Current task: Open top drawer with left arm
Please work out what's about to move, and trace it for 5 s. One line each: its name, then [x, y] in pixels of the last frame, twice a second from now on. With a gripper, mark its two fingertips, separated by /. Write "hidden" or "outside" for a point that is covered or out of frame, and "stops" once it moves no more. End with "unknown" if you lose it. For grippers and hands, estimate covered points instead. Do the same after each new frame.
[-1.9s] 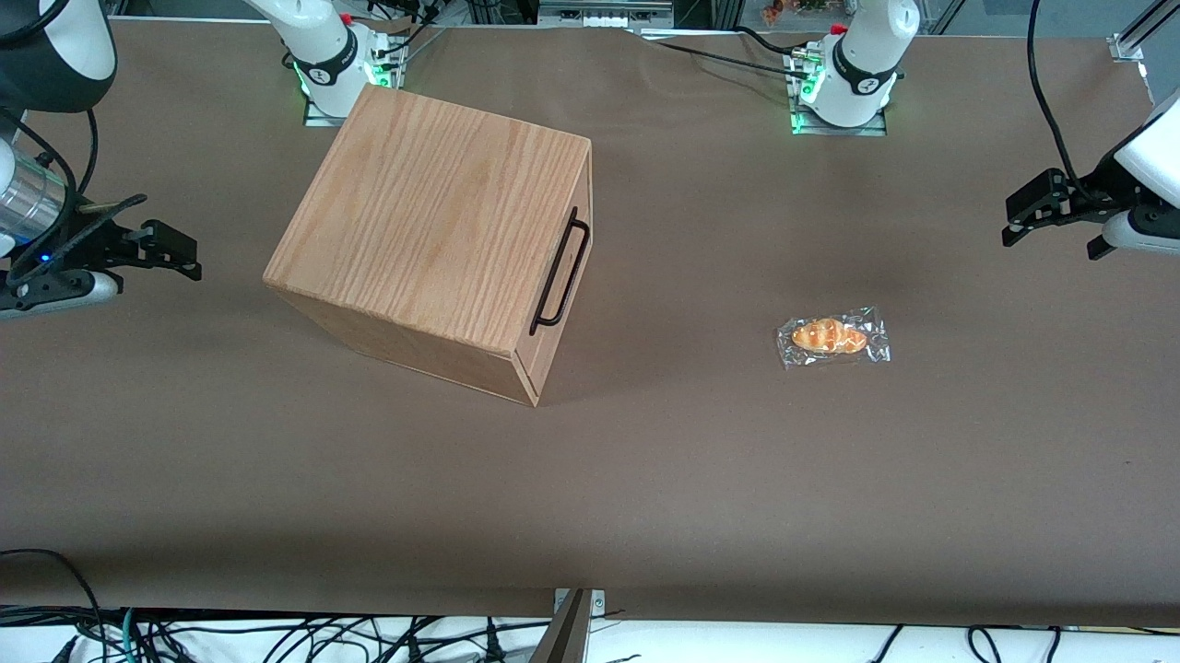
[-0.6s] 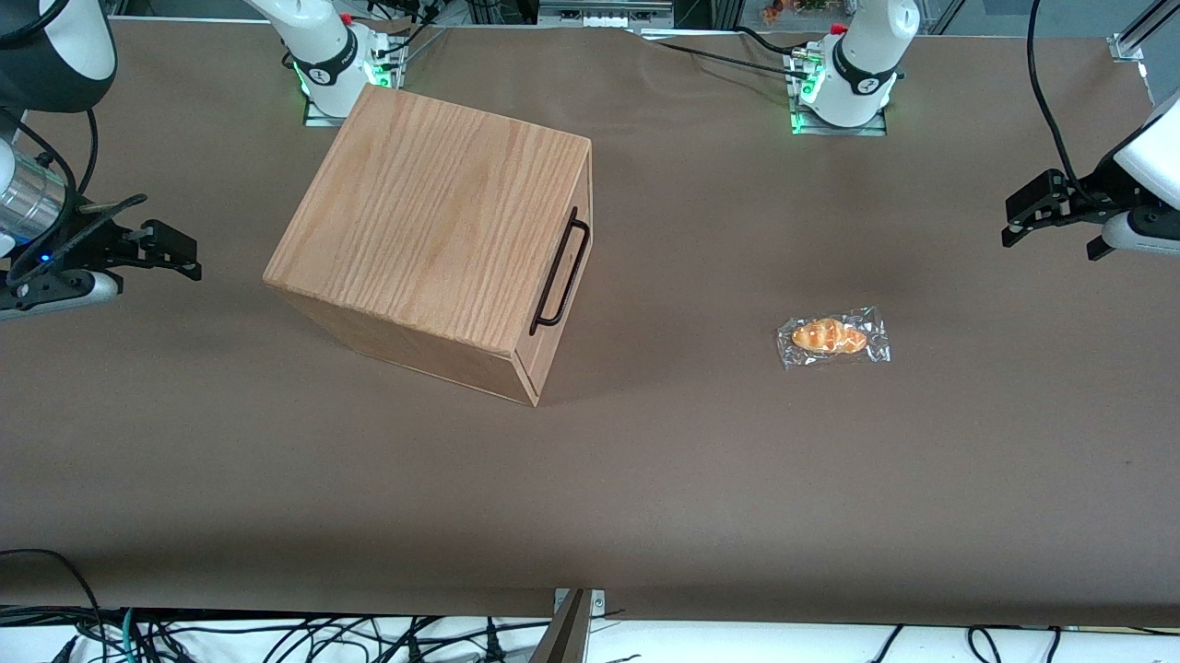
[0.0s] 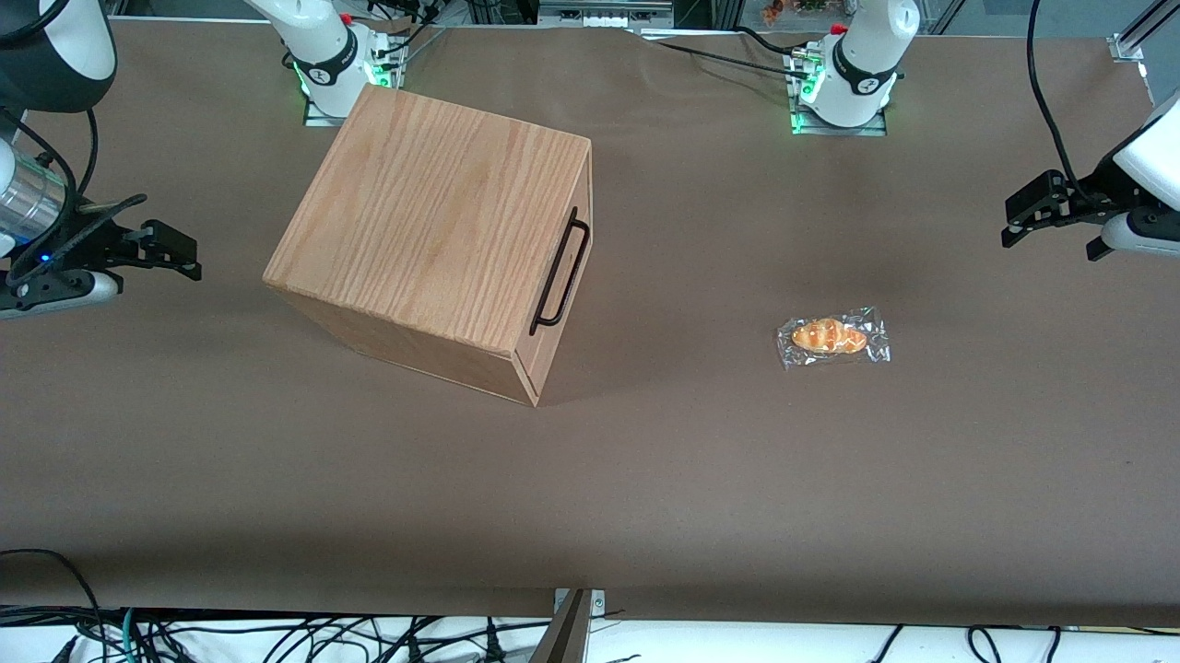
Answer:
wooden top drawer with black handle: [461, 239] [461, 239] [461, 239] [461, 239] [461, 239] [461, 239] [461, 239] [464, 240] [484, 245] [503, 250] [523, 255]
gripper: [1007, 240]/[1087, 251] [1006, 241]/[1086, 252] [949, 268]/[1020, 282] [796, 280]/[855, 300] [674, 283]/[727, 310] [597, 275]/[649, 298] [563, 275]/[615, 294] [560, 281]/[611, 300] [567, 289]/[618, 306] [597, 317]/[648, 329] [612, 330]/[663, 340]

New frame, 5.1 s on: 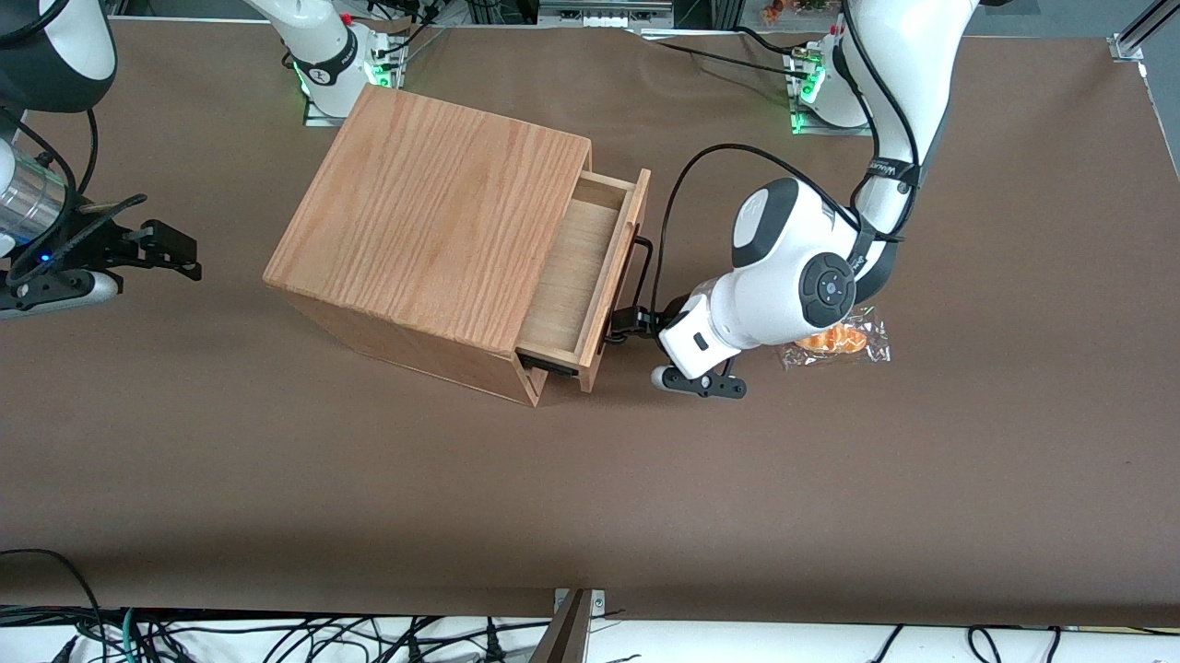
gripper: [614, 331]/[665, 341] [621, 336]/[671, 345] [626, 338]/[676, 346] [628, 337]/[678, 345] [640, 338]/[692, 346] [691, 350]/[741, 354] [792, 359]/[844, 358] [880, 353]/[936, 358] [966, 327]/[1034, 340] [995, 240]/[1070, 249] [1001, 231]/[1077, 239]

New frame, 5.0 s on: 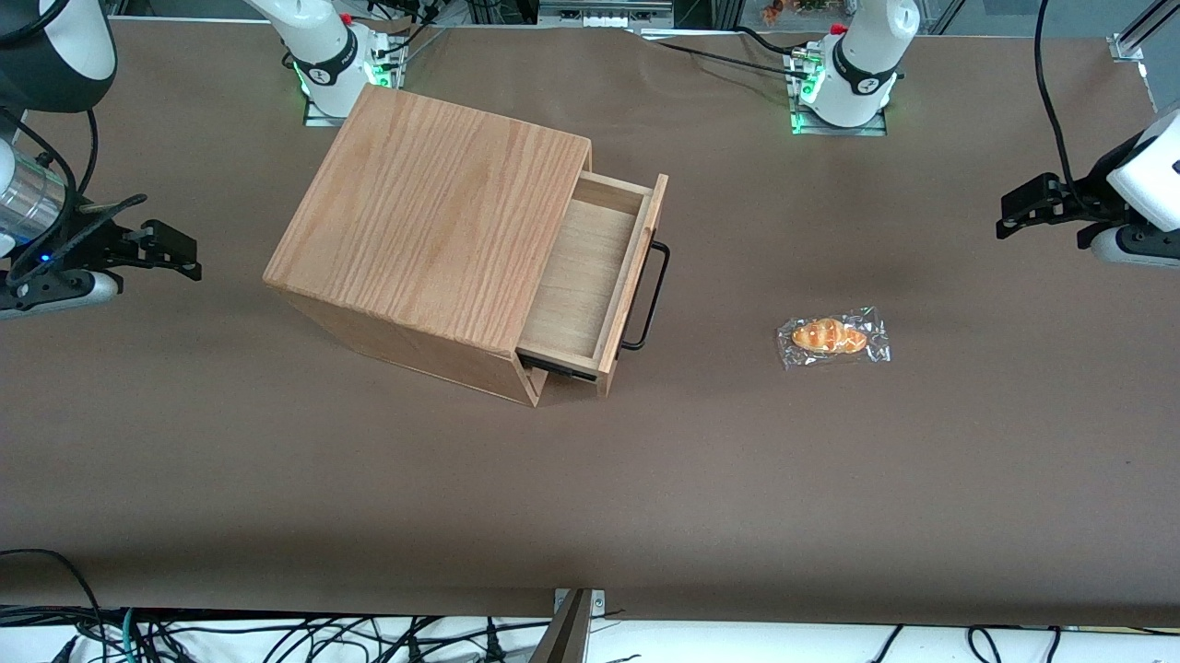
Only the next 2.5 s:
gripper: [1001, 231]/[1077, 239] [1019, 231]/[1097, 241] [1021, 228]/[1102, 239] [1022, 233]/[1104, 246] [1017, 240]/[1098, 252] [1016, 240]/[1097, 253]

